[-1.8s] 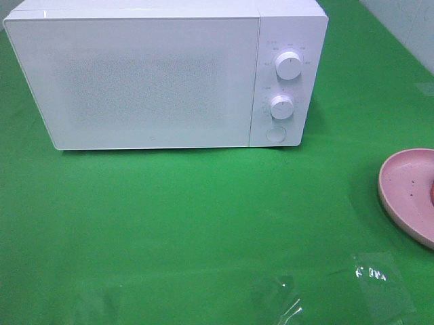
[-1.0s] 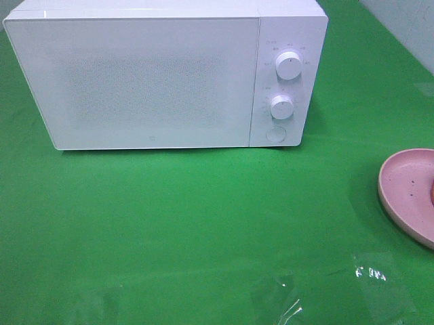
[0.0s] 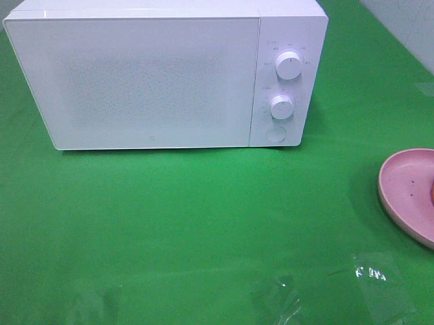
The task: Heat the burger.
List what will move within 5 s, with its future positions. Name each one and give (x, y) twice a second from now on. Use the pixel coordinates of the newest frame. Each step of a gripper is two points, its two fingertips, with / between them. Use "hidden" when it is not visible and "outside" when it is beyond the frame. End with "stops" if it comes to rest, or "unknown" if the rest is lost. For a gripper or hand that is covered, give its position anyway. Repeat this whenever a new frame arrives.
black robot gripper: outside outside outside (415, 124)/(418, 124) (366, 137)/(370, 137) (311, 138)/(315, 138) (295, 142)/(298, 142) (288, 147)/(292, 148) (287, 147)/(290, 149) (286, 145)/(287, 147) (283, 140)/(284, 143)

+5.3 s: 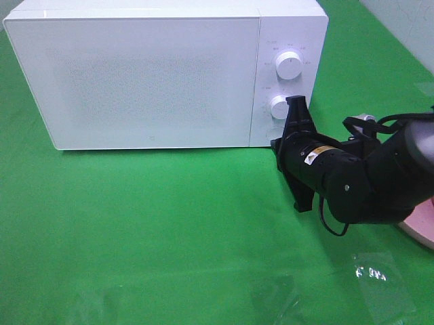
white microwave door: (139, 83) (139, 83) (139, 83) (139, 83) (139, 83) (123, 103) (100, 134) (85, 145) stops
black robot gripper: (280, 140)/(281, 143) (278, 136)/(279, 139) (276, 134)/(277, 136) (276, 133)/(277, 136) (275, 132)/(276, 135) (275, 131)/(275, 134) (275, 131)/(275, 134) (278, 129)/(279, 132) (277, 138)/(278, 140) (277, 149)/(279, 151) (311, 176)/(314, 178)

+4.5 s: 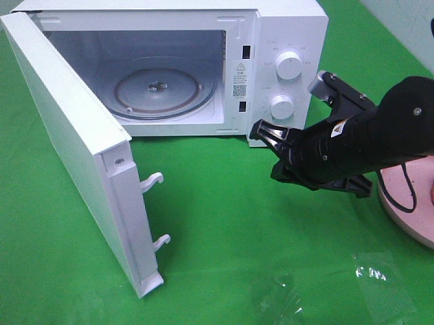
black robot gripper: (275, 147)/(277, 149) (309, 174)/(312, 176) (353, 194)/(357, 196) (394, 194)/(393, 201) (405, 182)/(392, 200) (408, 181)/(383, 206) (401, 190)/(374, 218) (396, 196)/(368, 220) (396, 199)/(374, 215) (396, 204)/(385, 214) (400, 208)/(392, 216)

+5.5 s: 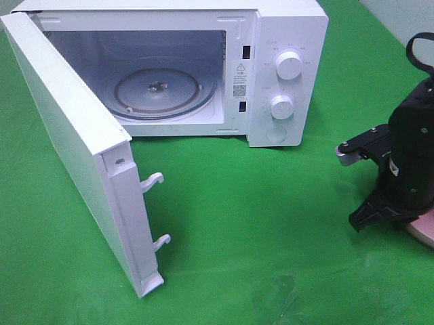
pink plate: (433, 202) hidden hidden hidden hidden (413, 196) (393, 202) (391, 192) (374, 181) (346, 186) (318, 189)
burger: hidden hidden hidden hidden hidden (427, 172) (400, 177) (396, 163) (376, 147) (340, 147) (306, 147)
black robot gripper: (410, 215)/(403, 224) (421, 224)/(417, 233) (432, 233)/(432, 241) (432, 235)/(431, 244) (430, 237)/(428, 246) (427, 238)/(425, 248) (422, 244)/(420, 254) (424, 238)/(422, 248) (408, 228)/(406, 238) (385, 229)/(383, 239) (362, 230)/(360, 240)

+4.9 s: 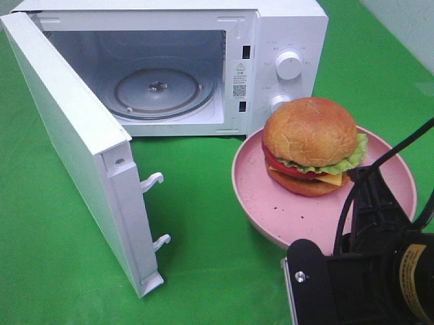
pink plate: (323, 189) (298, 188) (278, 172) (271, 165) (269, 158) (264, 167) (244, 154) (224, 146) (202, 141) (189, 133) (179, 128)
burger: (311, 147) (283, 148) (261, 134) (251, 130) (249, 126) (241, 137) (226, 124) (208, 117) (187, 112) (177, 106) (167, 101)
black robot gripper: (366, 230)/(364, 240) (343, 227)/(341, 237) (329, 209)/(327, 219) (323, 201)/(321, 211) (323, 194)/(320, 203) (321, 195)/(316, 204) (301, 177)/(297, 186) (276, 164)/(274, 173) (249, 154)/(247, 163) (230, 144)/(228, 153) (214, 136)/(212, 145)

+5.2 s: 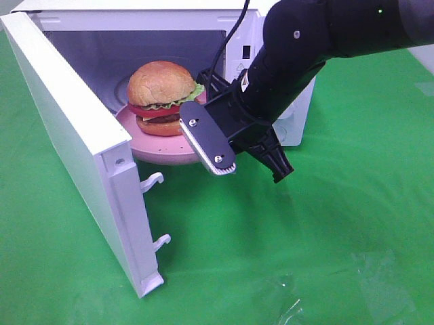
pink plate: (174, 126) (161, 114) (158, 108) (154, 100) (152, 94) (152, 90) (152, 89) (150, 86) stops
burger: (162, 99) (153, 85) (151, 81) (149, 74) (147, 69) (147, 66) (146, 64) (144, 62) stops
black robot gripper: (207, 133)/(205, 142) (194, 123)/(192, 132) (183, 118)/(181, 126) (173, 110)/(172, 119) (166, 104)/(165, 112) (162, 100)/(161, 108) (160, 99)/(159, 107) (156, 94)/(155, 105) (154, 86)/(153, 107) (160, 83)/(160, 110) (165, 81)/(165, 112)

